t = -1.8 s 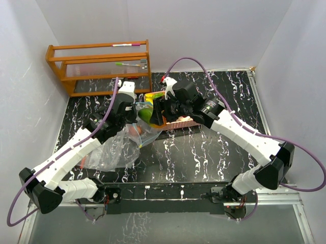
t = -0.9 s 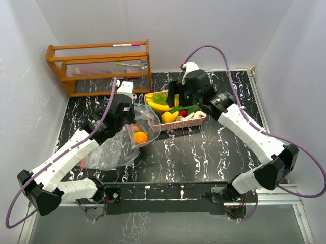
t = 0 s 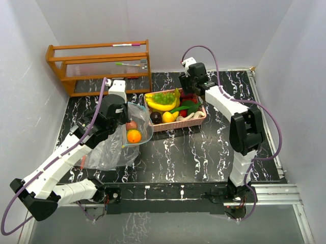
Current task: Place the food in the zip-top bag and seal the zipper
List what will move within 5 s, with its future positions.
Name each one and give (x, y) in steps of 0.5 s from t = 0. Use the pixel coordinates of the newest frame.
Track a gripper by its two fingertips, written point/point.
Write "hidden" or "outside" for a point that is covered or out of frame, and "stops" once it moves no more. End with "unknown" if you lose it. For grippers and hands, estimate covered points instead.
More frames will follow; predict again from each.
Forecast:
pink basket of toy food: (175, 110) (175, 110) (175, 110) (175, 110) (175, 109) (176, 115) (176, 122) (178, 130) (179, 134) stops
round yellow fruit: (168, 117) (168, 117) (168, 117) (169, 117) (170, 115) (166, 120) (161, 125) (160, 128) stops
purple sweet potato: (186, 96) (186, 96) (187, 96) (187, 96) hidden hidden hidden (195, 140) stops
yellow banana bunch: (162, 103) (162, 103) (162, 103) (162, 103) (161, 102) (163, 106) (165, 110) (170, 115) (174, 118) stops
robot's left gripper: (125, 110)/(126, 110) (124, 109)/(125, 109) (124, 108)/(125, 108) (124, 108)/(124, 108) (123, 107)/(124, 107) (123, 107)/(124, 107) (125, 106)/(126, 106) (126, 106)/(127, 106) (129, 105)/(130, 105) stops
robot's right gripper: (186, 89)/(196, 85) (184, 96)/(193, 90) (182, 99)/(191, 90) (183, 98)/(194, 86) (183, 100)/(189, 93) (181, 108)/(185, 104) (182, 120)/(187, 118) (184, 139)/(189, 138) (182, 135)/(196, 133) (188, 142)/(202, 140) (193, 143)/(202, 142)

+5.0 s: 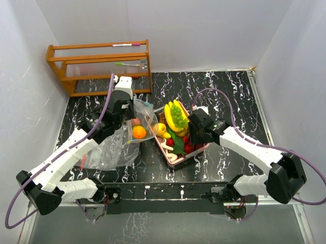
clear zip-top bag with blue zipper: (141, 120) (139, 120) (136, 118) (130, 116) (127, 116) stops
green and orange mango: (139, 132) (137, 132) (132, 130) (129, 128) (126, 127) stops
pink peach: (136, 123) (134, 122) (129, 120) (128, 115) (125, 115) (123, 114) (123, 114) (122, 114) (123, 115) stops
round yellow fruit: (160, 129) (160, 129) (159, 129) (159, 129) (159, 129) (160, 128) (160, 127) (160, 127) (161, 127) (161, 125) (163, 120)
purple sweet potato: (195, 140) (185, 124) (175, 129) (175, 130) (176, 131) (178, 132) (179, 131) stops
robot's left gripper: (131, 106)/(131, 106) (128, 105)/(129, 105) (124, 103)/(125, 103) (117, 101)/(118, 101) (112, 100)/(113, 100) stops
robot's right gripper: (193, 141)/(202, 140) (181, 129)/(189, 127) (173, 138)/(186, 134) (162, 126)/(177, 121) (152, 129)/(165, 124) (152, 132)/(167, 126) (155, 130)/(165, 126) (152, 131)/(166, 125) (153, 129)/(166, 125) (156, 128)/(166, 126) (157, 122)/(167, 119)

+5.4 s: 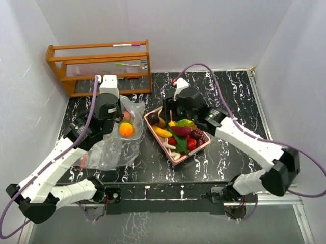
clear zip-top bag with blue zipper: (128, 117) (135, 119) (138, 119) (138, 118) (137, 119) (137, 120) (137, 119) (145, 100) (143, 98) (137, 106) (135, 113)
green and orange mango: (126, 129) (133, 131) (137, 131) (135, 129) (134, 130) (133, 131) (132, 129) (148, 107) (142, 107) (131, 114) (129, 120)
pink peach: (125, 116) (131, 120) (134, 121) (133, 121) (133, 121) (132, 120) hidden (152, 95) (136, 109) hidden hidden
round yellow fruit: (165, 116) (156, 112) (143, 119) (140, 125) (137, 130) (137, 132) (140, 130) (143, 108) (141, 103) (140, 108) (139, 117)
robot's left gripper: (115, 101)/(116, 101) (128, 104)/(129, 104) (129, 104)/(130, 104) (128, 104)/(129, 104) (127, 104)/(127, 104) (127, 104)/(128, 104) (127, 104)/(128, 104) (125, 103)/(126, 103) (121, 99)/(122, 100) (120, 92)/(120, 92) (109, 96)/(110, 96)
robot's right gripper: (161, 114)/(171, 111) (153, 111)/(161, 104) (141, 120)/(147, 113) (138, 122)/(152, 113) (141, 116)/(156, 107) (144, 127)/(160, 119) (147, 133)/(160, 128) (141, 100)/(142, 99) (154, 92)/(155, 92) (146, 96)/(147, 96) (148, 116)/(149, 115)

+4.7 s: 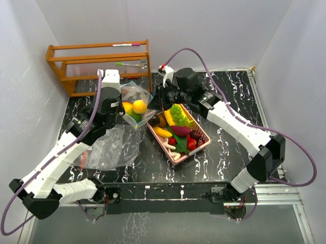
clear zip-top bag with blue zipper: (136, 106) (135, 120) (138, 126) stops
green and orange mango: (130, 111) (128, 127) (128, 134) stops
round yellow fruit: (140, 107) (139, 125) (140, 132) stops
purple sweet potato: (180, 131) (180, 131) (180, 131) (180, 131) (179, 130) (175, 125) (171, 115) (159, 121) (148, 126) (145, 126) (144, 133)
robot's left gripper: (114, 96)/(115, 96) (114, 106)/(115, 106) (118, 116)/(119, 116) (121, 114)/(122, 114) (120, 114)/(121, 114) (121, 114)/(121, 114) (123, 113)/(123, 113) stops
robot's right gripper: (147, 107)/(148, 106) (149, 124)/(152, 122) (166, 127)/(183, 122) (174, 133)/(191, 128) (177, 137)/(188, 133) (177, 132)/(185, 129) (175, 123)/(182, 118) (165, 123)/(171, 117) (154, 130)/(160, 124) (142, 126)/(154, 118) (139, 122)/(154, 112)

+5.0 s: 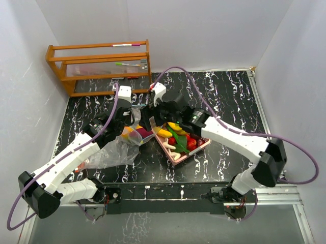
clear zip-top bag with blue zipper: (138, 126) (130, 122) (115, 118) (119, 117) (117, 122) (118, 120) (118, 121) (119, 121) (119, 121) (121, 122) (130, 122)
green and orange mango: (129, 133) (122, 127) (111, 118) (114, 113) (112, 116) (113, 115) (113, 116) (114, 115) (114, 116) (116, 118) (126, 121)
round yellow fruit: (141, 130) (133, 128) (117, 127) (124, 122) (119, 130) (122, 126) (122, 129) (124, 127) (124, 127) (125, 128) (135, 128)
purple sweet potato: (144, 133) (129, 132) (106, 132) (114, 130) (107, 135) (111, 133) (110, 134) (112, 133) (113, 133) (114, 134) (127, 134)
dark round plum: hidden (153, 120) (153, 120) (153, 120) (153, 120) (156, 125) (158, 126) (158, 126) (159, 125) (161, 122) (159, 111)
robot's left gripper: (125, 113)/(126, 113) (116, 100)/(117, 100) (100, 97)/(101, 97) (100, 101)/(101, 101) (101, 101)/(102, 101) (101, 101)/(102, 101) (103, 101)/(104, 101) (104, 101)/(104, 101) (103, 102)/(104, 102) (103, 102)/(104, 102) (118, 104)/(119, 104)
robot's right gripper: (139, 123)/(154, 112) (159, 108)/(178, 102) (153, 116)/(170, 112) (145, 124)/(161, 119) (145, 124)/(160, 120) (147, 123)/(159, 119) (149, 119)/(163, 115) (151, 123)/(166, 123) (151, 124)/(162, 125) (155, 120)/(166, 121) (155, 108)/(165, 105)

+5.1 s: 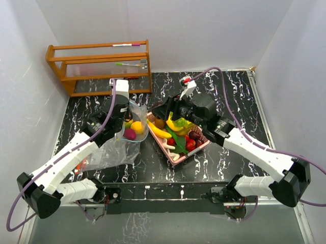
clear zip-top bag with blue zipper: (132, 122) (134, 122) (136, 121) (137, 118) (137, 121) (134, 115) (132, 113) (130, 111) (132, 117) (132, 126) (138, 133)
green and orange mango: (128, 123) (130, 123) (129, 124) (127, 124) (127, 123) (126, 115) (125, 113) (125, 112) hidden (124, 124) hidden
round yellow fruit: (138, 128) (139, 127) (142, 124) (144, 120) (140, 123) (140, 120) (136, 116) (132, 112) (138, 119) (135, 127) (141, 134)
purple sweet potato: (130, 134) (132, 134) (139, 130) (143, 127) (138, 131) (132, 127) (130, 124) (128, 122) (131, 127) (130, 138) (138, 144)
dark round plum: (158, 109) (141, 126) (140, 121) (134, 119) (131, 118) (130, 112) hidden hidden hidden (124, 126) hidden
robot's left gripper: (122, 105)/(123, 105) (126, 105)/(127, 105) (127, 105)/(128, 105) (125, 106)/(126, 106) (124, 105)/(125, 105) (121, 96)/(122, 97) (121, 97)/(122, 97) (120, 101)/(120, 102) (118, 106)/(119, 106) (119, 107)/(120, 107) (124, 120)/(125, 120)
robot's right gripper: (154, 109)/(163, 105) (136, 127)/(143, 120) (135, 121)/(145, 116) (131, 116)/(147, 109) (144, 109)/(161, 101) (150, 119)/(167, 112) (140, 128)/(153, 122) (131, 108)/(132, 108) (137, 118)/(138, 118) (138, 126)/(139, 126) (142, 134)/(143, 134)

